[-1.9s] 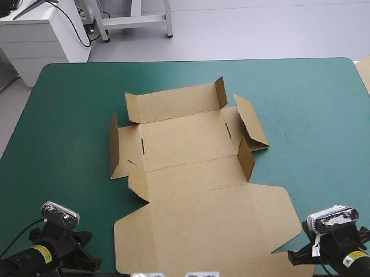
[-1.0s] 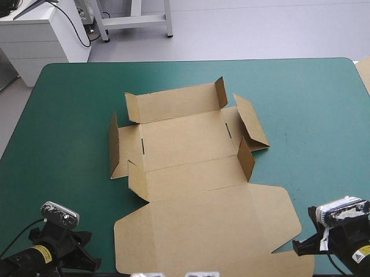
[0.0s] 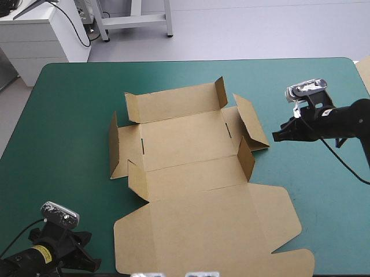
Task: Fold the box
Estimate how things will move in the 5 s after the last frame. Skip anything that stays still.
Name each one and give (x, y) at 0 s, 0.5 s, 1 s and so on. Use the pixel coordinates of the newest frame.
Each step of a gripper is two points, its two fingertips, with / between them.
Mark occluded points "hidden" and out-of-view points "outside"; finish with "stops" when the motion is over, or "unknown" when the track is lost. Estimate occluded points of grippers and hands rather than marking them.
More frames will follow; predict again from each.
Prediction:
brown cardboard box: (202, 188) (202, 188) (202, 188) (202, 188) (211, 178) (218, 173) (208, 179) (194, 184) (193, 186) stops
right gripper: (282, 126)/(291, 123) (264, 140)/(274, 137) (246, 153)/(257, 151) (243, 159)/(248, 158) (241, 131)/(244, 129) (239, 121)/(241, 118) (220, 119)/(221, 117) (196, 123)/(196, 121) (193, 127)/(194, 120) (194, 131)/(194, 120) (200, 118)/(202, 105)

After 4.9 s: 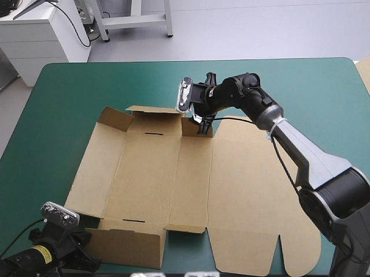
left gripper: (88, 233)/(91, 235) (88, 233)/(91, 235) (88, 233)/(91, 235) (87, 232)/(90, 234) (84, 222)/(87, 225) (92, 189)/(95, 192) (100, 155)/(104, 158) (79, 136)/(82, 139) (36, 138)/(41, 143) (38, 147)/(49, 157) (64, 163)/(76, 165)
right gripper: (193, 121)/(194, 108) (221, 108)/(227, 97) (254, 103)/(263, 94) (292, 138)/(304, 132) (297, 179)/(309, 174) stops

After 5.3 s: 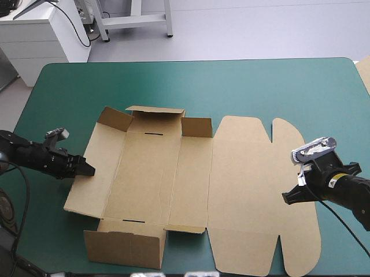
brown cardboard box: (195, 188) (195, 188) (196, 188) (203, 187) (211, 181) (213, 183) (202, 194) (201, 195) (200, 196) stops
left gripper: (83, 171)/(95, 171) (97, 174)/(102, 173) (102, 174)/(105, 173) (113, 160)/(117, 159) (135, 116)/(138, 119) (164, 107)/(166, 110) (185, 111)/(185, 115) (185, 119)/(185, 122) (184, 124)/(184, 127) stops
right gripper: (299, 177)/(311, 171) (299, 177)/(311, 171) (299, 176)/(311, 171) (299, 175)/(311, 170) (300, 164)/(313, 159) (305, 143)/(317, 138) (307, 140)/(320, 137) (306, 137)/(320, 134) (303, 124)/(316, 121) (295, 105)/(308, 102) (284, 106)/(295, 102)

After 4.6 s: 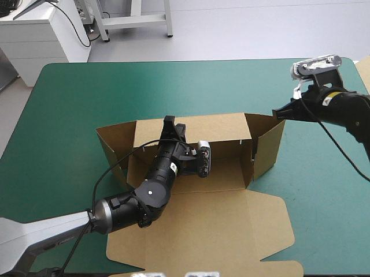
brown cardboard box: (198, 196) (198, 196) (198, 196) (197, 196) (196, 197) (194, 198) (192, 200) (192, 201) (193, 199) (193, 197) (194, 195)
right gripper: (293, 100)/(306, 97) (281, 108)/(292, 104) (268, 115)/(278, 111) (261, 130)/(268, 126) (257, 151)/(264, 146) (250, 161)/(259, 152) (246, 171)/(258, 161) (242, 177)/(257, 166) (239, 171)/(252, 162) (238, 162)/(247, 156) (237, 153)/(241, 150)

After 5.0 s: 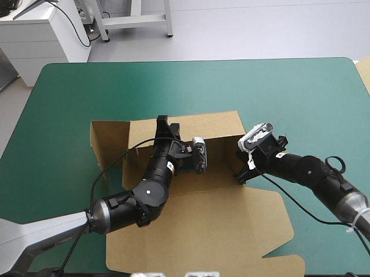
brown cardboard box: (194, 195) (199, 195) (204, 194) (206, 194) (209, 192) (216, 189) (222, 187) (223, 184) (221, 181) (219, 178) (217, 176)
left gripper: (175, 123)/(176, 128) (186, 130)/(188, 145) (196, 137)/(199, 161) (199, 130)/(203, 162) (173, 114)/(177, 144) (116, 101)/(122, 118) (58, 88)/(67, 92) (56, 87)/(66, 91) (56, 87)/(68, 91) (57, 88)/(69, 93) (62, 101)/(74, 106)
right gripper: (236, 154)/(241, 151) (238, 150)/(243, 147) (240, 146)/(244, 143) (240, 144)/(245, 142) (244, 141)/(248, 138) (251, 132)/(255, 130) (258, 123)/(262, 122) (253, 120)/(258, 119) (245, 118)/(250, 117) (241, 113)/(248, 111) (239, 110)/(249, 108)

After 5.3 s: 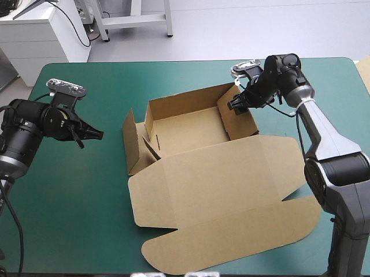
brown cardboard box: (217, 176) (219, 176) (224, 175) (231, 170) (233, 156) (234, 142) (233, 132) (228, 126) (223, 121) (214, 115) (214, 122)
left gripper: (71, 118)/(82, 123) (74, 117)/(84, 122) (74, 116)/(84, 121) (79, 112)/(88, 116) (103, 103)/(110, 108) (127, 95)/(131, 100) (142, 90)/(145, 94) (146, 87)/(150, 91) (149, 85)/(156, 88) (144, 81)/(161, 84) (145, 77)/(153, 78)
right gripper: (236, 113)/(247, 110) (237, 111)/(245, 109) (242, 109)/(246, 107) (250, 99)/(254, 97) (261, 84)/(265, 82) (272, 68)/(276, 66) (274, 59)/(278, 57) (266, 57)/(270, 55) (257, 54)/(262, 53) (250, 52)/(254, 51) (253, 55)/(258, 54)

